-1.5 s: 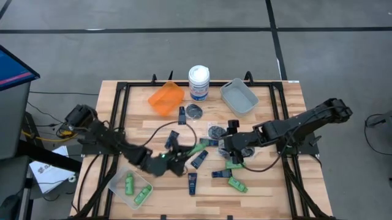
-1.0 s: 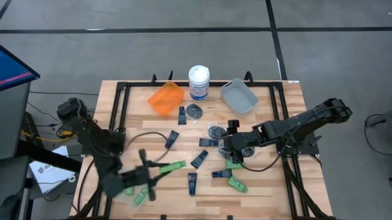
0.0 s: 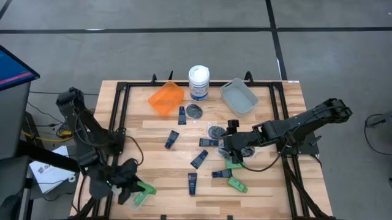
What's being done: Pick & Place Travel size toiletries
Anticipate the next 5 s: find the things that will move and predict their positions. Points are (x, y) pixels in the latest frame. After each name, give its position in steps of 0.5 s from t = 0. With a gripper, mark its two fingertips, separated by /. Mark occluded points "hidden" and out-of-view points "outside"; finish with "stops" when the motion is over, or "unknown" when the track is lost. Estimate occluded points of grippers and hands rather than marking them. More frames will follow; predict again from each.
green travel bottle: (145, 188) (139, 187) (134, 186) stops
robot's left gripper: (144, 185)/(144, 189) (136, 189)/(137, 192) (133, 181)/(135, 184) (131, 183)/(134, 187) (128, 184)/(132, 190) (151, 176)/(153, 181) (176, 150)/(176, 160) stops
robot's right gripper: (221, 148)/(220, 137) (221, 148)/(220, 137) (221, 148)/(220, 137) (221, 148)/(220, 137) (221, 148)/(220, 137) (222, 146)/(222, 135) (239, 159)/(239, 149) (241, 169)/(240, 159) (244, 172)/(243, 161) (243, 169)/(242, 163) (241, 164)/(241, 160)

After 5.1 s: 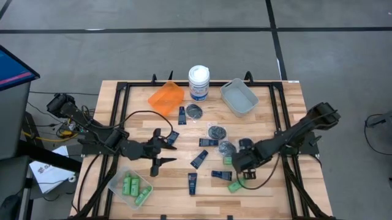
green travel bottle: (233, 160) (228, 157) (223, 154) (219, 152) (219, 152) (216, 149) (213, 149) stops
robot's left gripper: (177, 149)/(177, 158) (184, 141)/(183, 151) (202, 147)/(200, 153) (208, 148)/(205, 153) (209, 145)/(205, 154) (211, 145)/(206, 153) (211, 148)/(205, 156) (212, 150)/(207, 157) (212, 154)/(208, 159) (211, 154)/(209, 156) (211, 152)/(210, 155)
robot's right gripper: (241, 162)/(240, 158) (225, 157)/(224, 152) (222, 157)/(221, 152) (222, 154)/(221, 150) (222, 154)/(220, 150) (220, 151)/(219, 147) (216, 152)/(215, 148) (216, 154)/(215, 150) (217, 153)/(216, 149) (217, 155)/(216, 151) (218, 156)/(216, 149)

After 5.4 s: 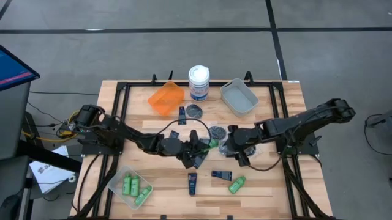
green travel bottle: (209, 145) (195, 156) (162, 162) (150, 173) (138, 183) (133, 188) (135, 188) (135, 180) stops
robot's left gripper: (210, 147)/(209, 151) (194, 154)/(195, 159) (161, 156)/(161, 161) (147, 173)/(147, 176) (136, 182)/(138, 185) (135, 182)/(137, 185) (132, 183)/(135, 188) (148, 181)/(150, 187) (169, 150)/(169, 162) (170, 146)/(171, 159) (170, 147)/(171, 160)
robot's right gripper: (227, 156)/(224, 146) (233, 155)/(231, 146) (233, 155)/(231, 146) (233, 155)/(231, 146) (232, 155)/(230, 146) (233, 155)/(230, 146) (233, 155)/(230, 146) (233, 156)/(232, 146) (243, 175)/(239, 165) (245, 178)/(241, 169) (244, 178)/(241, 168)

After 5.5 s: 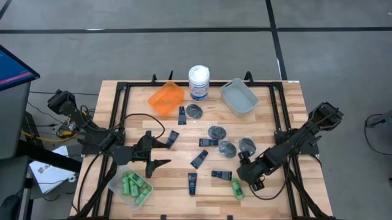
robot's right gripper: (244, 180)/(240, 170) (235, 178)/(237, 169) (230, 182)/(233, 173) (229, 179)/(233, 171) (228, 182)/(232, 174) (233, 181)/(235, 171) (242, 197)/(241, 186) (249, 196)/(249, 185) (250, 197)/(249, 187) (249, 196)/(248, 188) (248, 193)/(248, 189)

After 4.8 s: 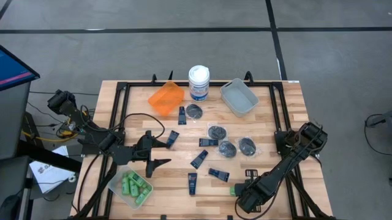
green travel bottle: (239, 191) (234, 183) (206, 170) (191, 159) (187, 154) (186, 151) (185, 149) (183, 151) (175, 161) (156, 178) (141, 188)
robot's left gripper: (170, 146)/(171, 159) (170, 146)/(171, 160) (170, 146)/(171, 160) (173, 145)/(173, 161) (187, 140)/(187, 156) (189, 141)/(187, 157) (189, 145)/(188, 153) (189, 145)/(188, 154) (183, 154)/(182, 162) (159, 179)/(159, 185) (140, 185)/(143, 190)
robot's right gripper: (248, 193)/(248, 189) (242, 183)/(241, 179) (208, 169)/(208, 165) (191, 156)/(191, 151) (188, 153)/(187, 148) (187, 150)/(187, 146) (187, 149)/(187, 144) (193, 154)/(191, 144) (218, 153)/(217, 141) stops

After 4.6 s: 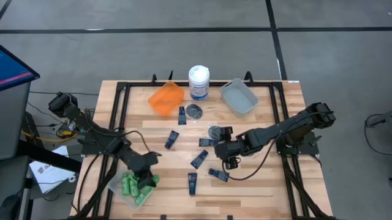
green travel bottle: (151, 182) (138, 189) (137, 190) (136, 191) (139, 192) stops
robot's left gripper: (154, 182)/(155, 187) (139, 184)/(142, 189) (138, 185)/(141, 189) (133, 188)/(136, 194) (134, 187)/(138, 193) (140, 181)/(143, 186) (146, 136)/(146, 137) (133, 124)/(133, 124) (138, 126)/(138, 126) (145, 126)/(145, 126) (150, 127)/(150, 127)
robot's right gripper: (220, 154)/(218, 142) (220, 154)/(219, 142) (220, 154)/(219, 142) (221, 154)/(219, 142) (221, 154)/(219, 142) (221, 153)/(219, 142) (231, 141)/(229, 127) (244, 131)/(245, 119) (245, 132)/(245, 120) (248, 135)/(247, 123) (247, 124)/(250, 115)

